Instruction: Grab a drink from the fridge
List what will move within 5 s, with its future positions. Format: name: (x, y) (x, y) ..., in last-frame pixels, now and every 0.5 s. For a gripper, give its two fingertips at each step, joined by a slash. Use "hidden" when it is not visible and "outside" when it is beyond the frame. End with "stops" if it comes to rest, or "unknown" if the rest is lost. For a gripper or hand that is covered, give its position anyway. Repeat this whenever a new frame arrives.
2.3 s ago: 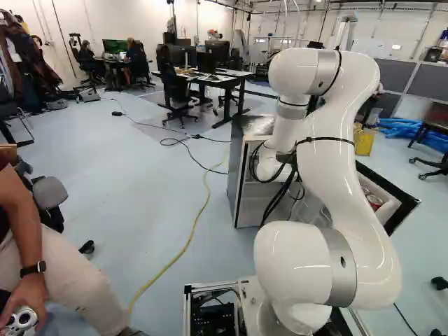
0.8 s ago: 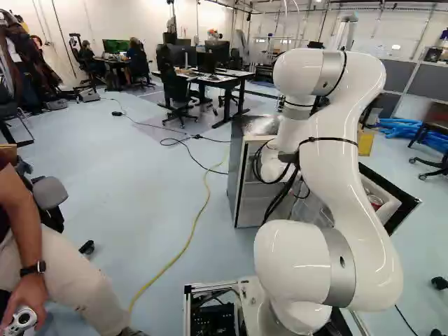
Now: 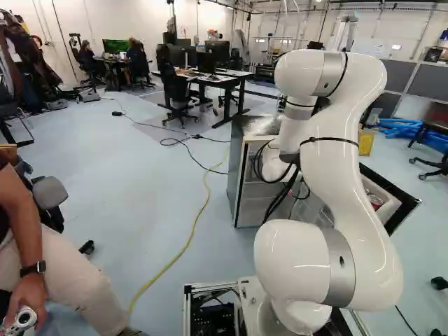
robot's right gripper: (325, 170)/(339, 183) (325, 170)/(339, 183) (323, 168)/(337, 181) (323, 168)/(337, 180) (326, 168)/(340, 181) (327, 168)/(340, 181) (326, 167)/(340, 181) (329, 169)/(338, 178) (331, 169)/(338, 176) (331, 167)/(337, 173) (329, 164)/(336, 170)

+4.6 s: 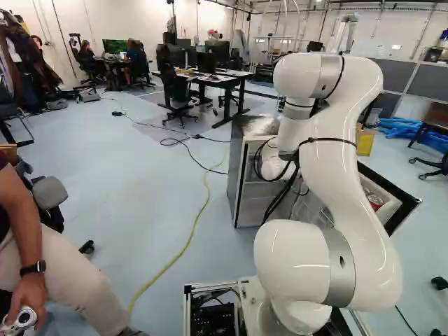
robot's right gripper: (330, 167)/(337, 173) (329, 164)/(336, 170) (324, 164)/(331, 169) (319, 164)/(327, 169) (313, 158)/(322, 163) (303, 155)/(312, 159) (291, 150)/(300, 153) (279, 145)/(288, 147) (273, 140)/(282, 142) (276, 131)/(285, 134) (276, 122)/(285, 124)

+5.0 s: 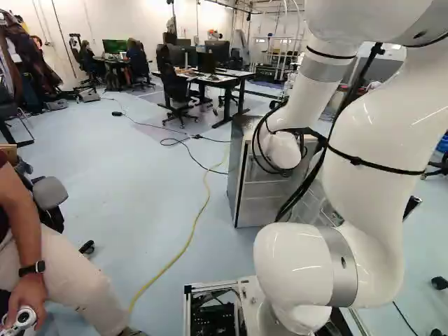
robot's right gripper: (276, 122)/(285, 124) (273, 120)/(281, 122) (272, 120)/(280, 122) (271, 120)/(279, 122) (265, 120)/(285, 124) (263, 123)/(288, 129) (268, 123)/(295, 129) (280, 126)/(308, 134) (290, 129)/(319, 139) (302, 128)/(331, 139) (315, 122)/(347, 134)

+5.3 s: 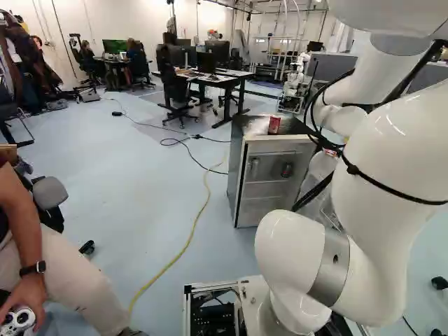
robot's right gripper: (324, 122)/(356, 135) (335, 128)/(368, 143) (348, 131)/(382, 148) (359, 138)/(393, 156) (366, 145)/(400, 164) (368, 150)/(401, 169) (363, 153)/(394, 172) (361, 156)/(390, 174) (360, 159)/(389, 178) (360, 162)/(389, 181) (358, 164)/(388, 184)

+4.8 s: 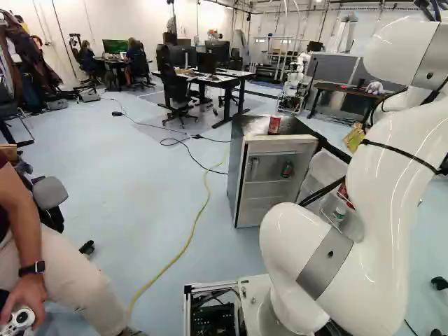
black mini fridge door: (348, 204) (347, 205) (339, 207) (327, 209) (314, 210) (304, 210) (295, 209) (290, 206) (286, 202) (283, 198) (281, 193)
robot's right gripper: (359, 163)/(389, 183) (357, 166)/(387, 186) (354, 168)/(385, 189) (350, 171)/(381, 192) (342, 172)/(374, 194) (334, 173)/(365, 194) (324, 173)/(355, 193) (313, 171)/(344, 191) (301, 170)/(332, 187) (289, 167)/(319, 183) (278, 164)/(306, 177)

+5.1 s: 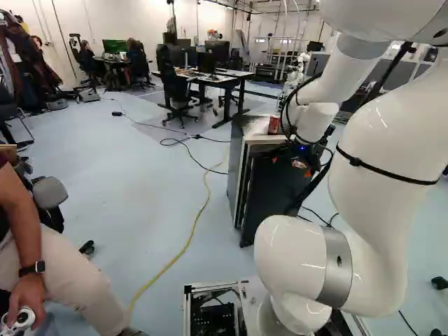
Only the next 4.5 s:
robot's right gripper: (275, 163)/(304, 176) (265, 159)/(292, 170) (257, 157)/(284, 166) (254, 156)/(281, 164) (255, 153)/(281, 162) (256, 150)/(282, 159) (256, 150)/(282, 158) (258, 154)/(285, 164) (261, 147)/(289, 156) (261, 133)/(289, 138)

